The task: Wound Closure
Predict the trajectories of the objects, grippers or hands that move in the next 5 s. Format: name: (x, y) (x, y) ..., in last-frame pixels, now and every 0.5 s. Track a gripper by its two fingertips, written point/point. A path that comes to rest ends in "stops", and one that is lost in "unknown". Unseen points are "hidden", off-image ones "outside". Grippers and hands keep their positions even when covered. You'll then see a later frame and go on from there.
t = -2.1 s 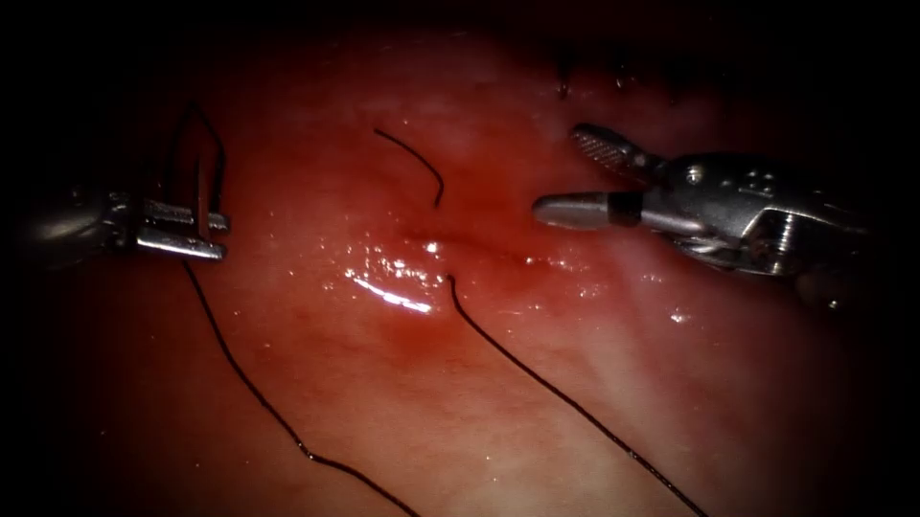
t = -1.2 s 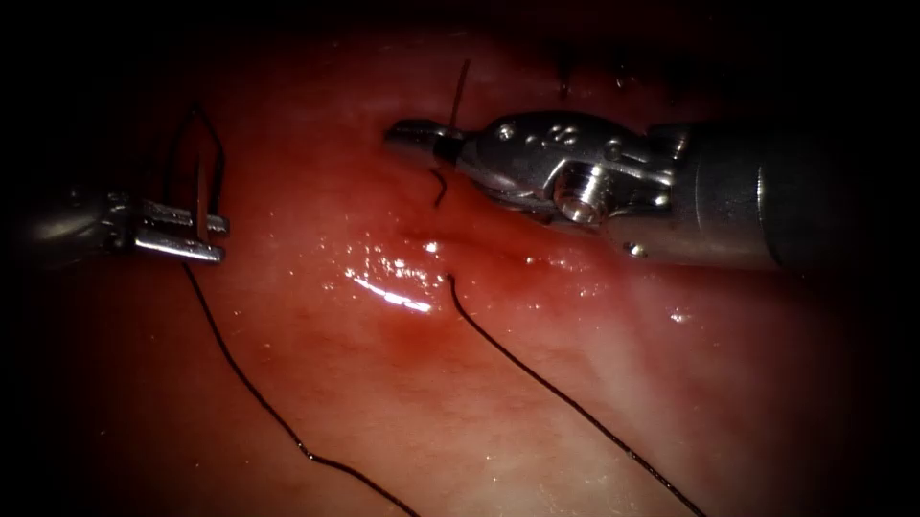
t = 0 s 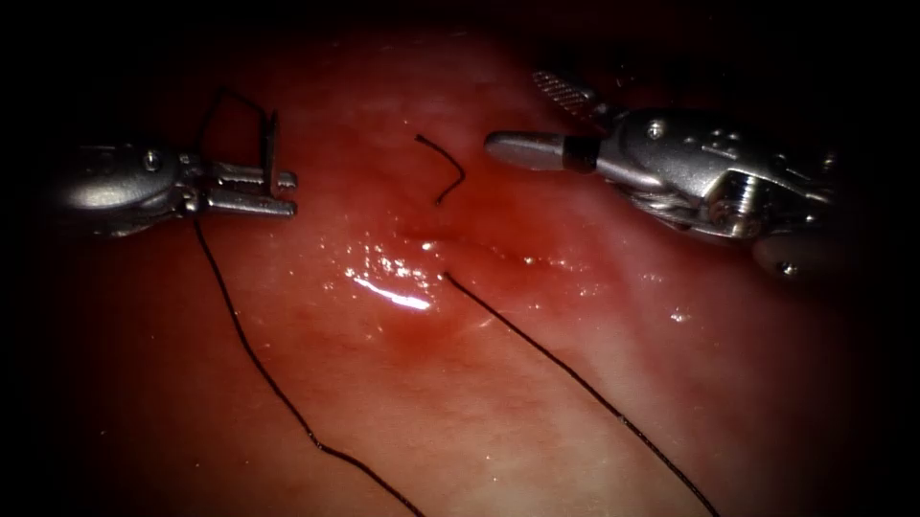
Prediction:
curved suture needle: (270, 154) (287, 79) (289, 106) stops
black suture thread: (402, 319) (420, 304) (417, 303) (417, 303) (417, 303) (417, 303) (416, 303) (408, 303) (382, 303) (368, 302) (368, 302)
left gripper: (298, 181)/(296, 210) (286, 90)/(287, 111) (254, 43)/(279, 211) (277, 47)/(329, 230) (500, 226)/(494, 363) (654, 350)/(611, 449) (681, 399)/(657, 443) (673, 434)/(664, 450) (591, 451)/(578, 472) (516, 401)/(502, 424) (513, 396)/(499, 421)
right gripper: (535, 76)/(486, 144) (701, 96)/(661, 161) (676, 99)/(634, 165) (670, 101)/(630, 167) (660, 103)/(618, 170) (654, 105)/(611, 172) (649, 105)/(607, 174) (642, 109)/(601, 181) (574, 152)/(551, 251) (446, 237)/(448, 343) (411, 220)/(408, 327)

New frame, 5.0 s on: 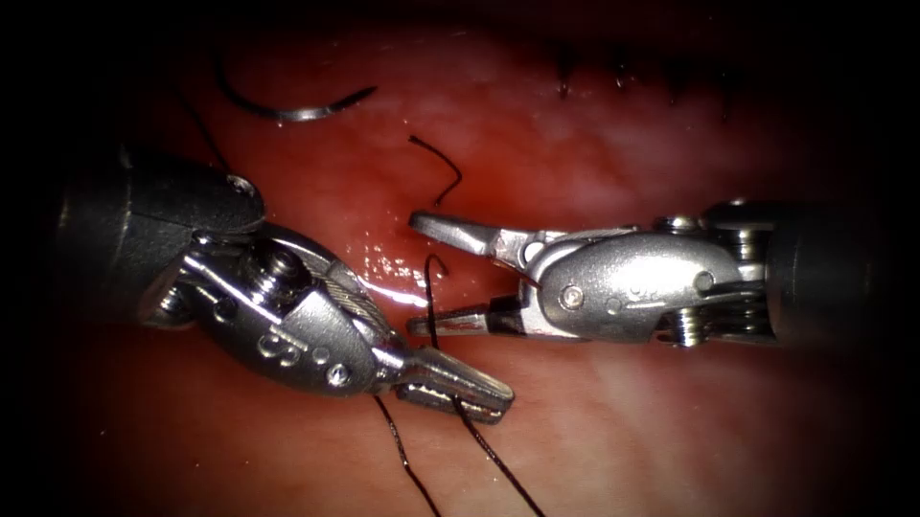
black suture thread: (368, 302) (378, 297) (389, 293) (394, 289) (392, 287) (370, 295) (334, 299) (325, 288) stops
left gripper: (513, 396)/(499, 421) (543, 295)/(483, 435) (605, 314)/(520, 455) (655, 379)/(571, 471) (648, 414)/(603, 462) (515, 433)/(505, 451) (312, 387)/(300, 406) (265, 316)/(255, 335) (270, 327)/(260, 346) (274, 344)/(264, 361) (285, 349)/(275, 366)
right gripper: (411, 220)/(408, 327) (430, 236)/(428, 278) (458, 224)/(455, 239) (468, 196)/(463, 212) (468, 187)/(462, 204) (479, 215)/(474, 232) (499, 230)/(492, 283) (513, 189)/(507, 260) (491, 167)/(489, 188) (495, 167)/(493, 186) (538, 178)/(535, 197)

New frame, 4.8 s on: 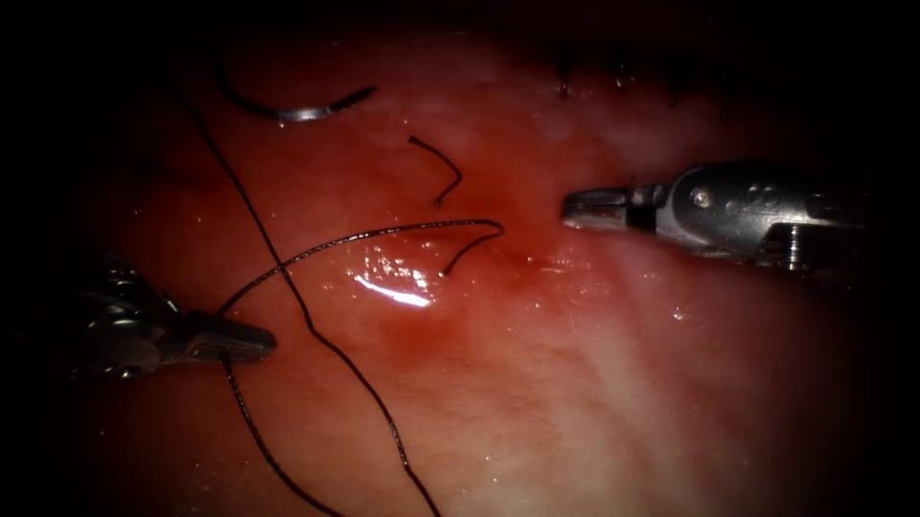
black suture thread: (325, 292) (338, 287) (362, 279) (374, 280) (378, 288) (378, 293) (373, 295) (369, 295) (365, 287) (367, 284) (378, 287)
left gripper: (276, 342)/(266, 359) (301, 312)/(291, 329) (337, 247)/(326, 263) (370, 237)/(359, 253) (398, 266)/(387, 283) (419, 296)/(409, 313) (415, 313)/(405, 331) (388, 279)/(377, 297) (362, 205)/(351, 221) (385, 168)/(372, 187) (405, 146)/(392, 165)
right gripper: (565, 200)/(562, 218) (458, 179)/(456, 197) (390, 217)/(390, 235) (374, 228)/(375, 245) (364, 203)/(364, 221) (361, 166)/(355, 215) (362, 149)/(345, 244) (361, 173)/(342, 264) (372, 169)/(354, 257) (367, 191)/(352, 281) (356, 279)/(365, 319)

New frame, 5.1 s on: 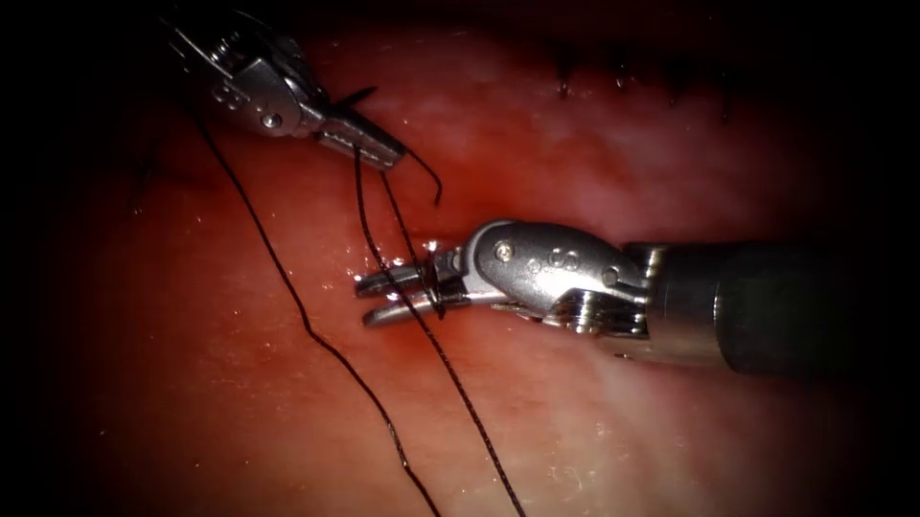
black suture thread: (378, 289) (371, 292) (374, 294) (375, 294) (376, 294) (377, 294) (379, 293) (381, 292) (386, 293) (393, 294) (400, 296)
left gripper: (404, 152)/(391, 171) (375, 190)/(362, 207) (397, 192)/(384, 211) (400, 197)/(387, 216) (402, 202)/(391, 221) (405, 207)/(394, 225) (396, 202)/(387, 222) (387, 196)/(379, 219) (385, 201)/(382, 224) (384, 209)/(388, 230) (384, 217)/(393, 237)
right gripper: (355, 287)/(364, 320) (356, 244)/(359, 273) (358, 236)/(362, 300) (358, 232)/(364, 296) (358, 229)/(365, 292) (358, 225)/(367, 289) (358, 218)/(367, 277) (358, 211)/(368, 265) (365, 198)/(370, 253) (373, 184)/(372, 240) (382, 169)/(375, 228)

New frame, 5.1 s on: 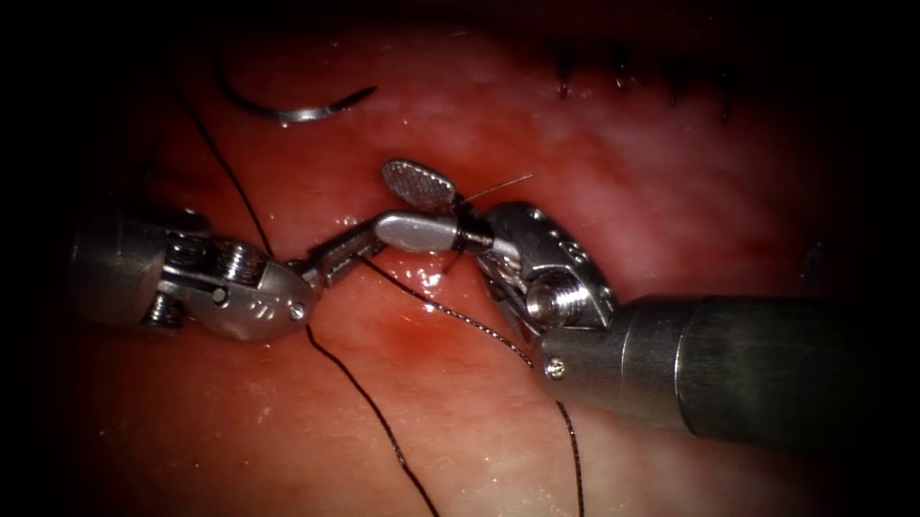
black suture thread: (401, 296) (404, 299) (407, 302) (411, 302) (411, 299) (408, 294) (410, 297) (410, 297) (390, 290) (385, 276) (388, 261)
left gripper: (384, 218)/(394, 238) (382, 227)/(392, 247) (381, 236)/(391, 256) (394, 240)/(402, 260) (405, 233)/(414, 253) (408, 233)/(417, 253) (401, 243)/(410, 261) (394, 246)/(401, 266) (384, 168)/(387, 189) (397, 88)/(398, 107) outside
right gripper: (384, 167)/(375, 225) (397, 180)/(373, 234) (411, 192)/(371, 243) (454, 194)/(415, 230) (467, 187)/(417, 223) (418, 178)/(374, 207) (431, 188)/(390, 217) (424, 198)/(408, 207) (435, 219)/(421, 226) (433, 244)/(418, 252) (434, 281)/(418, 289)

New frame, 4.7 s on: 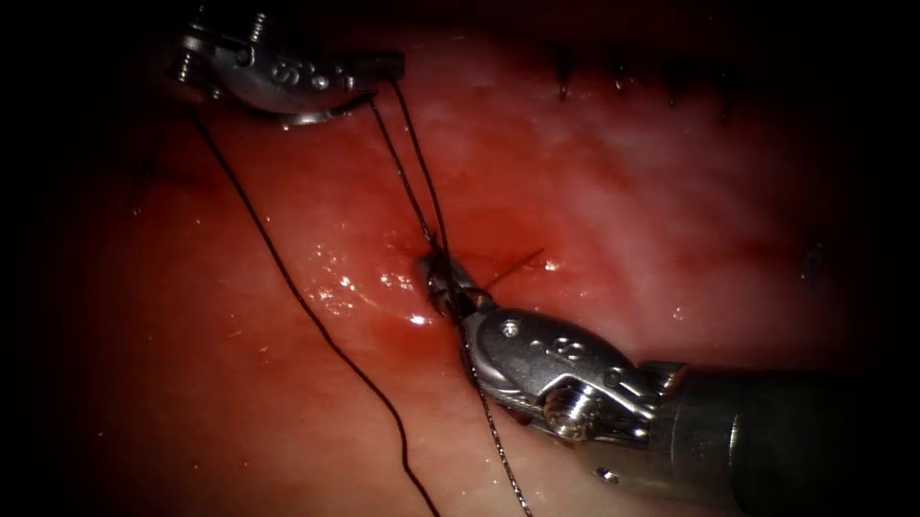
black suture thread: (382, 270) (391, 256) (396, 254) (398, 254) (405, 255) (433, 253) (462, 250) (421, 276) (371, 299) (368, 303) (377, 303)
left gripper: (402, 56)/(402, 75) outside outside outside outside outside outside (357, 84)/(352, 101) (340, 248)/(335, 273) (386, 340)/(381, 363) (414, 359)/(410, 382)
right gripper: (433, 254)/(417, 263) (434, 299)/(418, 307) (439, 309)/(424, 317) (435, 325)/(419, 333) (441, 344)/(419, 359) (474, 356)/(431, 401) (508, 368)/(443, 443) (491, 378)/(459, 463) (494, 329)/(482, 413) (446, 259)/(436, 323) (388, 225)/(379, 269)

